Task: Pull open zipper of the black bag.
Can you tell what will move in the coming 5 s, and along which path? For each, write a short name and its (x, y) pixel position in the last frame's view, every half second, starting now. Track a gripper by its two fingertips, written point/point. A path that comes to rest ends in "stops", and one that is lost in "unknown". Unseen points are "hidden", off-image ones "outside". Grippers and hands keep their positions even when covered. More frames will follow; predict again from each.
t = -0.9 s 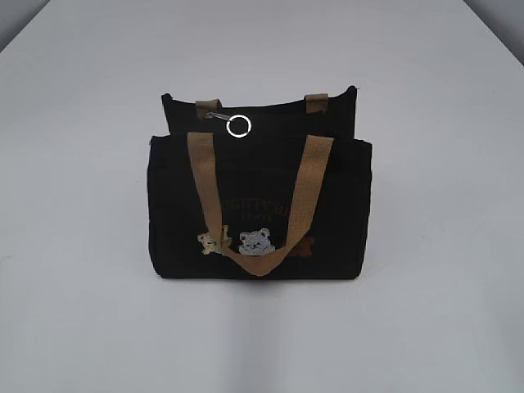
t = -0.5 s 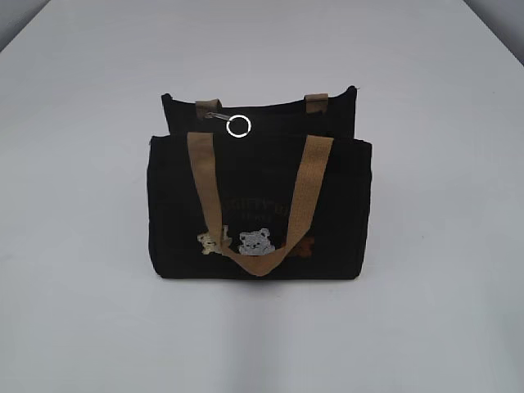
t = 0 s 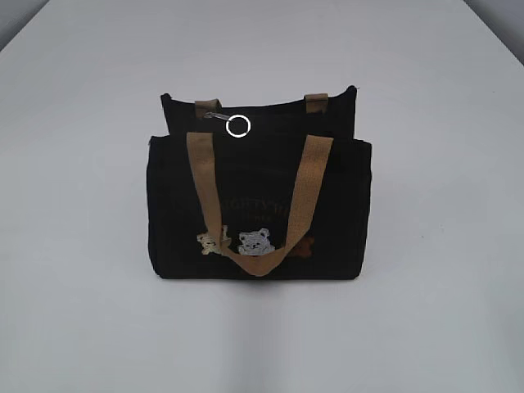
black tote bag with tan straps: (260, 188) (260, 188) (260, 188) (260, 186) (264, 183) (264, 183) (264, 183) (265, 183) (269, 182) (273, 181) (274, 183)
silver ring zipper pull: (234, 124) (234, 124) (234, 124) (235, 120) (241, 115) (241, 115) (241, 115) (241, 111) (294, 113) (361, 115) (384, 125)
robot's left gripper: outside outside (117, 176)/(129, 198) (171, 166)/(180, 191) (187, 169)/(188, 174) (187, 169)/(189, 174) (187, 169)/(189, 174) (187, 170)/(189, 174) (192, 165)/(193, 170) (197, 165)/(199, 169) (186, 164)/(192, 173)
robot's right gripper: outside outside outside outside (438, 158)/(455, 139) (262, 104)/(270, 85) (239, 119)/(245, 100) (240, 110)/(241, 109) (278, 102)/(279, 100) (371, 107)/(372, 107) (395, 119)/(406, 116)

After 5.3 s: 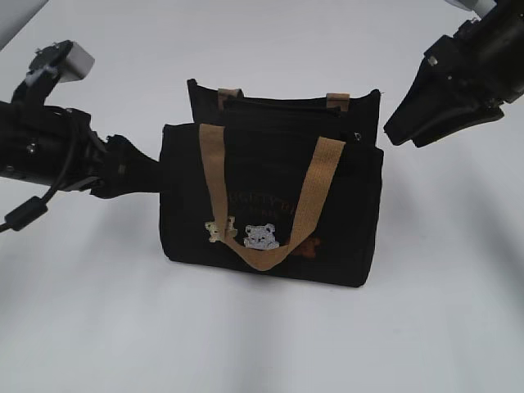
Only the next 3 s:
robot's left gripper: (160, 172)/(178, 183) (26, 211)/(50, 217) outside outside outside outside outside
robot's right gripper: (396, 139)/(415, 140) (490, 248)/(515, 241) outside outside outside outside outside

